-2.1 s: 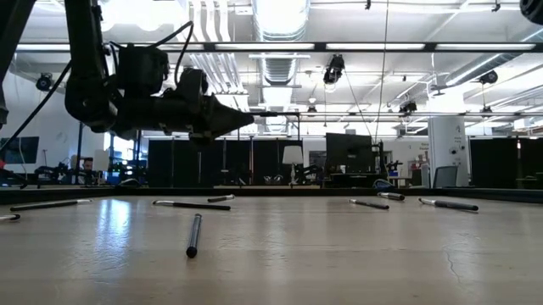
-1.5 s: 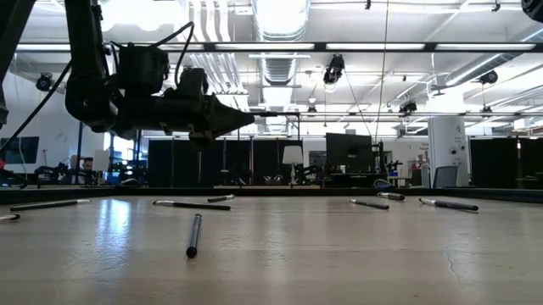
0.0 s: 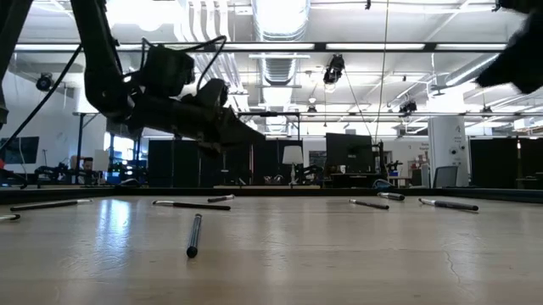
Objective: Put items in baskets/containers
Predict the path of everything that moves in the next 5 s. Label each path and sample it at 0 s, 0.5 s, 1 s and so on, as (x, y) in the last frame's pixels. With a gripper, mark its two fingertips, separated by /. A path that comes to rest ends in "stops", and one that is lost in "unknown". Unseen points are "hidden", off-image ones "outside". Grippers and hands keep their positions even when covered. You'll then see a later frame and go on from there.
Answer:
slim black makeup brush: (7, 218) (7, 218) (7, 218) (7, 218) (7, 218) hidden (82, 183) (209, 131) (252, 97) (240, 78) (237, 79)
robot's left gripper: (262, 140)/(262, 140) (217, 148)/(217, 148) (126, 135)/(131, 131) (30, 167)/(49, 166) outside/(24, 202) (2, 225)/(4, 226) (111, 162)/(112, 162) (230, 92)/(230, 92) (260, 48)/(260, 48) (266, 37)/(266, 37) (265, 39)/(265, 39)
robot's right gripper: (475, 84)/(475, 84) (365, 80)/(365, 80) (321, 95)/(321, 95) (317, 116)/(317, 116) (319, 116)/(319, 116) (321, 118)/(321, 118) (319, 115)/(319, 115) (317, 107)/(317, 107) (291, 66)/(290, 74) (255, 57)/(256, 69) (255, 52)/(255, 61)

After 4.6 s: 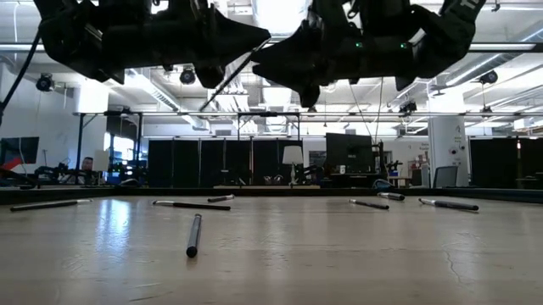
slim black makeup brush: (235, 75) (238, 80) (275, 77) (303, 75) hidden hidden hidden hidden hidden hidden hidden
robot's left gripper: (266, 37)/(266, 37) (265, 39)/(265, 39) (264, 44)/(264, 44) (257, 53)/(257, 53) (255, 61)/(255, 61) (255, 64)/(255, 64) (255, 67)/(255, 67) (254, 78)/(254, 78) (238, 86)/(238, 86) (234, 90)/(234, 90) (234, 92)/(234, 92)
robot's right gripper: (252, 59)/(253, 69) (253, 52)/(254, 61) (258, 61)/(258, 62) (352, 53)/(352, 54) outside outside outside (540, 30)/(524, 44) (422, 83)/(422, 83) (361, 126)/(361, 126) (343, 166)/(350, 168)

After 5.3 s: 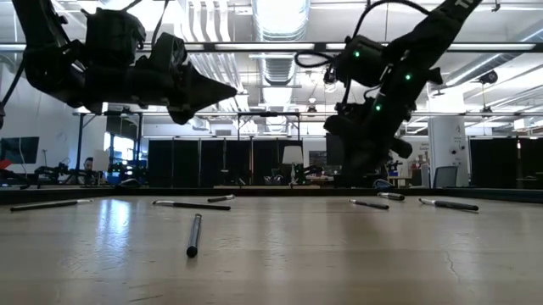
slim black makeup brush: (369, 204) (369, 204) (370, 204) (373, 203) (391, 203) (370, 204) (357, 205) (356, 205) (360, 204) (366, 204) (369, 203)
robot's right gripper: (343, 180)/(352, 181) (345, 186)/(355, 187) (350, 203)/(358, 203) (352, 203)/(352, 203) (336, 165)/(336, 165) (339, 120)/(339, 120) (345, 129)/(345, 129) (327, 152)/(330, 154) (321, 178)/(329, 179) (317, 186)/(325, 187) (322, 193)/(331, 194)

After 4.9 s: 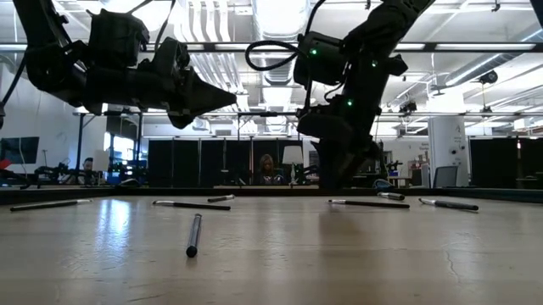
slim black makeup brush: (369, 203) (371, 203) (374, 203) (378, 203) (382, 202) (349, 187) (314, 127) (289, 83) (283, 73) (283, 76) (287, 80)
robot's left gripper: (234, 100)/(234, 100) (234, 99)/(234, 99) (234, 99)/(234, 99) (234, 99)/(234, 99) (234, 101)/(234, 101) (242, 109)/(244, 102) (262, 105)/(263, 98) (278, 84)/(278, 75) (285, 69)/(285, 62) (284, 73)/(284, 72) (292, 79)/(292, 78)
robot's right gripper: (323, 194)/(332, 194) (318, 200)/(327, 200) (341, 198)/(349, 196) (347, 206)/(352, 205) (347, 205)/(347, 205) (314, 174)/(314, 174) (289, 102)/(289, 102) (275, 52)/(276, 52) (274, 40)/(274, 40) (291, 61)/(293, 65) (279, 60)/(283, 72)

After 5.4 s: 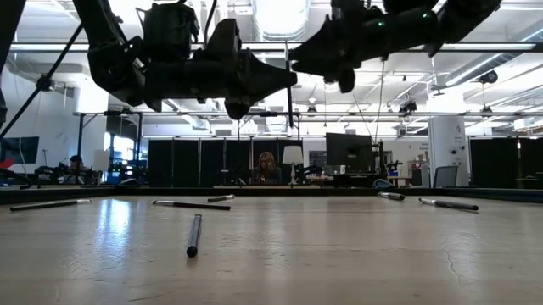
slim black makeup brush: (289, 83) (289, 83) (288, 87) (316, 73) hidden hidden hidden hidden hidden hidden hidden
robot's left gripper: (292, 80)/(292, 80) (292, 81)/(292, 80) (292, 85)/(292, 83) (291, 92)/(292, 87) (291, 93)/(291, 88) (290, 96)/(291, 91) (290, 97)/(291, 92) (289, 100)/(289, 95) (284, 105)/(285, 104) stops
robot's right gripper: (287, 59)/(290, 68) (283, 54)/(287, 69) (277, 57)/(277, 58) (350, 25)/(350, 26) outside outside outside outside outside outside outside

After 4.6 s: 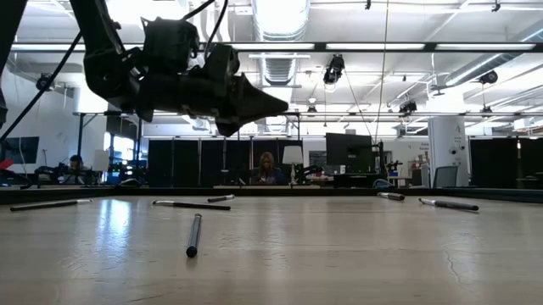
thick black makeup brush: (391, 196) (391, 196) (391, 196) (391, 196) (390, 196) (389, 196) (367, 162) (345, 129) (323, 96) (321, 97) (326, 90)
robot's left gripper: (283, 107)/(283, 107) (282, 108)/(282, 108) (278, 107)/(278, 107) (276, 107)/(276, 107) (276, 108)/(276, 108) (275, 109)/(275, 109) (276, 111)/(276, 111) (291, 88)/(293, 79) (303, 77)/(306, 67) (305, 71)/(305, 71) (313, 56)/(313, 56)
robot's right gripper: outside outside (444, 140)/(444, 140) (392, 161)/(399, 164) (378, 191)/(391, 192) (384, 202)/(388, 202) (383, 189)/(385, 189) (339, 106)/(340, 108) (312, 89)/(313, 90) (311, 88)/(313, 93) (307, 73)/(309, 85)

